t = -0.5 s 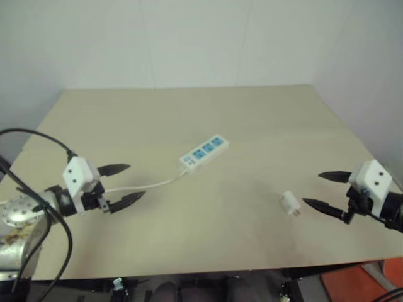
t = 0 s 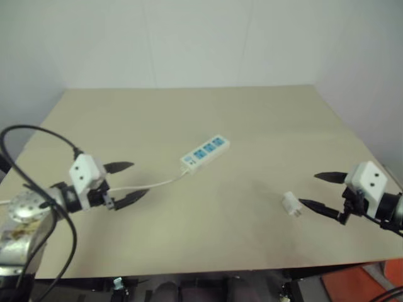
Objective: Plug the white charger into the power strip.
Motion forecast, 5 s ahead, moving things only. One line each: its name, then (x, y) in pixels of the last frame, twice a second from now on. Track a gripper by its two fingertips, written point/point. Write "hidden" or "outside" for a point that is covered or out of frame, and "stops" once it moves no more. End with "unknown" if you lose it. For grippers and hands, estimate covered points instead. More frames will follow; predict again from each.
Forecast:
white power strip with blue sockets: (205, 154) (206, 154) (207, 154) (206, 168) (209, 189) (211, 198) (214, 202) (217, 217) (220, 217) stops
left gripper: (134, 164)/(149, 189) (155, 166)/(165, 181) (176, 169)/(181, 173) (181, 177)/(185, 187) (183, 183)/(188, 205) (190, 189)/(195, 215) (193, 193)/(198, 220) (195, 203)/(198, 228) (198, 203)/(200, 229) stops
right gripper: (314, 176)/(298, 199) (307, 171)/(292, 196) (300, 166)/(285, 192) (299, 166)/(284, 192) (299, 165)/(283, 191) (296, 165)/(280, 191) (293, 159)/(278, 183) (290, 145)/(273, 162) (288, 175)/(277, 184) (287, 192)/(278, 198) (291, 197)/(279, 205)

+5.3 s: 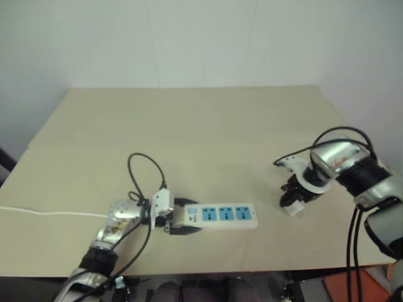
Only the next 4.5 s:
white charger: (293, 205) (249, 179) (222, 178) (214, 189) (207, 200) (205, 203) stops
left gripper: (198, 203)/(202, 229) (197, 202)/(201, 228) (197, 202)/(200, 228) (196, 202)/(200, 227) (196, 201)/(199, 227) (195, 202)/(197, 228) (194, 203)/(195, 229) (192, 204)/(193, 230) (162, 190)/(164, 219) (141, 184)/(145, 214)
right gripper: (294, 198)/(281, 206) (248, 169)/(239, 177) (219, 168)/(212, 177) (211, 179)/(205, 190) (203, 191)/(198, 203) (205, 194)/(201, 210) (210, 197)/(208, 217) (215, 199)/(215, 225) (260, 186)/(257, 211) (286, 176)/(282, 201)

